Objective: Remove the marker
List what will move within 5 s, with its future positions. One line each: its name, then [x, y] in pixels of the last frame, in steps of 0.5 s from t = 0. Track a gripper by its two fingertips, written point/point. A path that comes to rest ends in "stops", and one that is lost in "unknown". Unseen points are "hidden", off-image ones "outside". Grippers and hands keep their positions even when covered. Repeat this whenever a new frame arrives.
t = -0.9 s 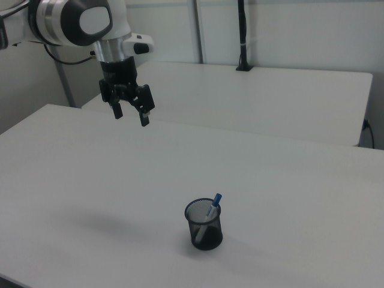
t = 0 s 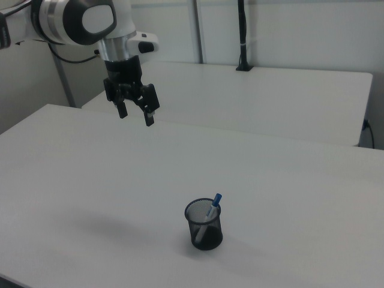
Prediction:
blue and white marker: [208, 218] [208, 218] [208, 218] [208, 218] [209, 219] [210, 221] [208, 220] [189, 193] [169, 166] [137, 166] [112, 185]
black mesh pen cup: [204, 224] [204, 224] [204, 224] [204, 224] [206, 226] [208, 228] stops
gripper: [151, 125]/[126, 118] [148, 124]/[124, 117] [174, 155]/[151, 145] [214, 185]/[191, 172] [228, 199]/[208, 189] [226, 202]/[215, 197] [223, 201]/[218, 198] [222, 184]/[217, 181] [198, 134]/[193, 132] [140, 139]/[135, 138] [124, 170]/[120, 169]

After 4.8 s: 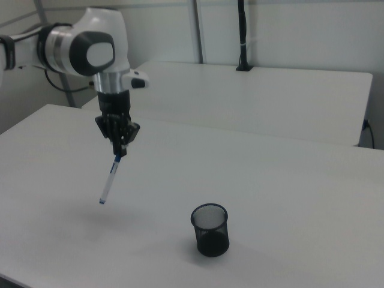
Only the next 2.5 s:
blue and white marker: [111, 178] [114, 196] [117, 207] stops
gripper: [124, 157]/[119, 155] [128, 178]/[124, 177] [132, 183]/[123, 180] [142, 160]/[122, 154] [142, 127]/[120, 118] [141, 125]/[118, 117]

